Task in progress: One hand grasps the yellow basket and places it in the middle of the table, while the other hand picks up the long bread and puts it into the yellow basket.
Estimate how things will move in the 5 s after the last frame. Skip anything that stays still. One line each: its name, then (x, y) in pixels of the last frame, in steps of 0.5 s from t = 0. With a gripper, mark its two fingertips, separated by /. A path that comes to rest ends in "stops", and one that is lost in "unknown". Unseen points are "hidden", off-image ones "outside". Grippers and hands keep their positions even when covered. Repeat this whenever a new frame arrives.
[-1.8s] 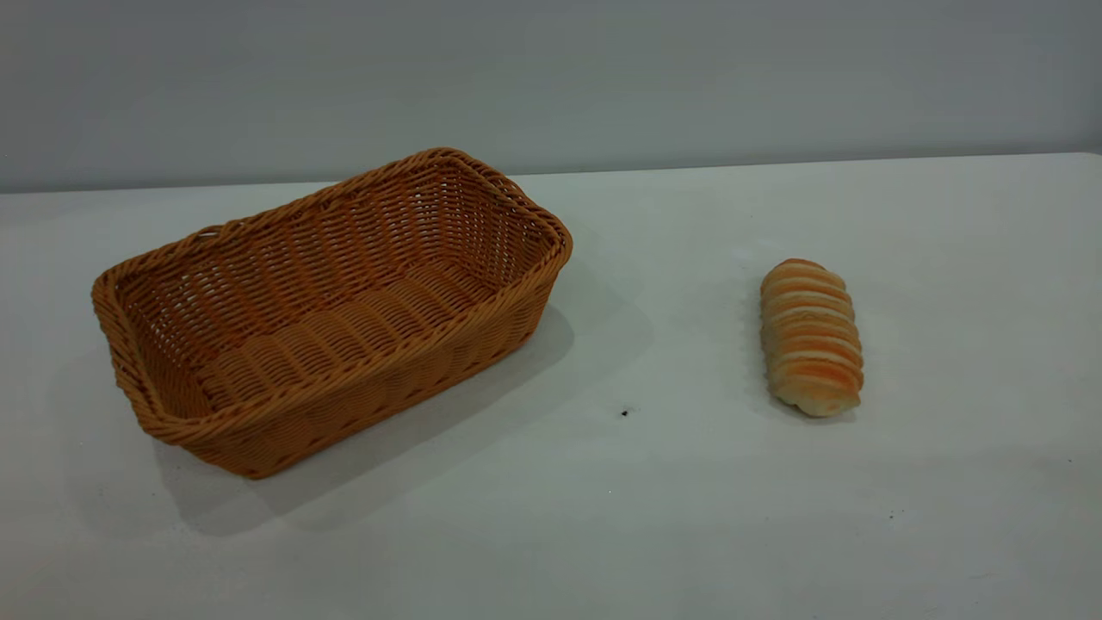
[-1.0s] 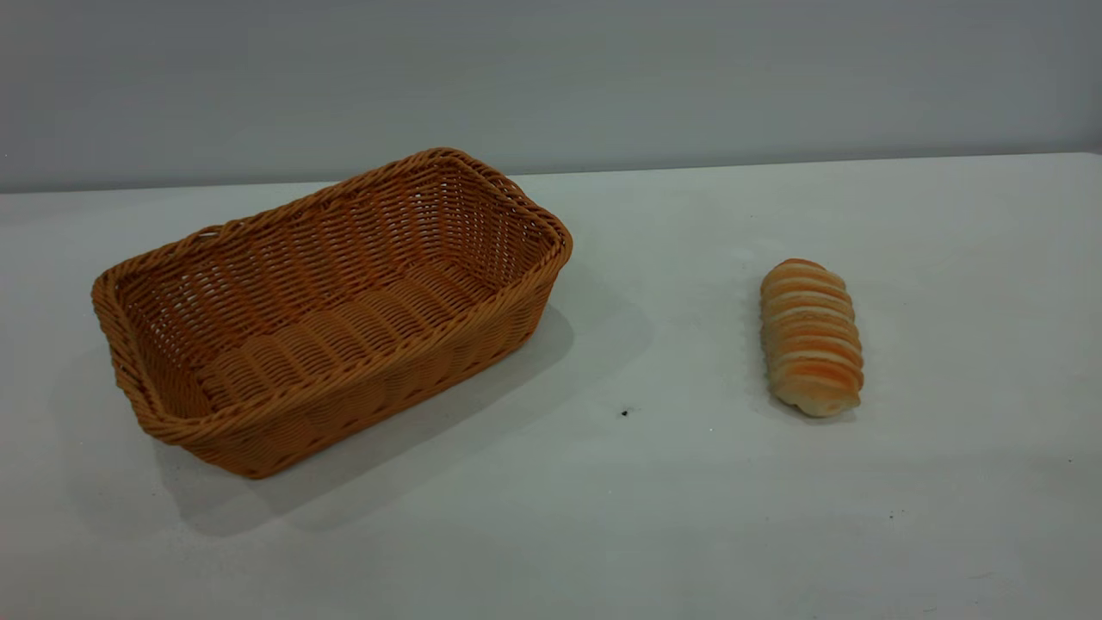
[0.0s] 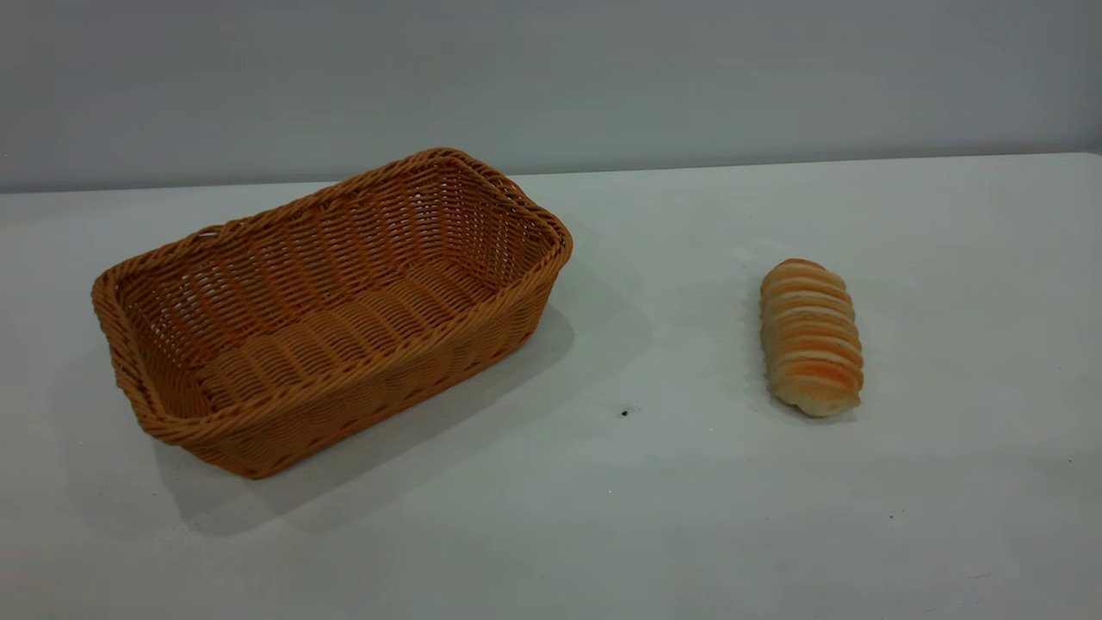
woven wicker basket: (332, 312) (332, 312) (332, 312) (332, 312) (332, 312) (332, 312) (339, 313) (382, 331) (413, 349) (424, 360) (424, 360)
robot's left gripper: outside outside outside outside (46, 393)/(125, 368) (116, 412)/(186, 379) (156, 454)/(199, 432) (183, 427)/(200, 420) (223, 416)/(237, 413) (219, 417)/(257, 410) (94, 293)/(159, 296)

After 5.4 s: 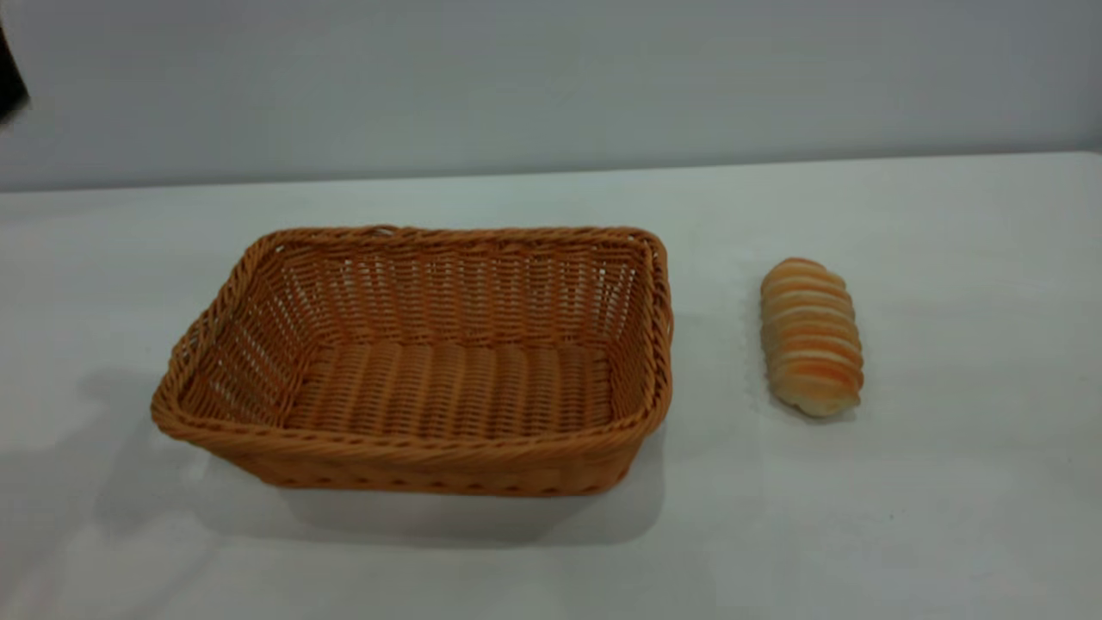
long ridged bread: (811, 338) (811, 338) (811, 338) (811, 338) (811, 338) (757, 261) (643, 245) (539, 389) stops
robot's left gripper: outside/(4, 99) outside outside outside outside outside outside outside outside outside outside
robot's right gripper: outside outside (826, 205)/(872, 197) (794, 289)/(839, 280) (810, 343)/(843, 338) (810, 224)/(813, 223) (615, 190)/(622, 188) (519, 205)/(565, 187) (809, 104)/(856, 101) outside outside

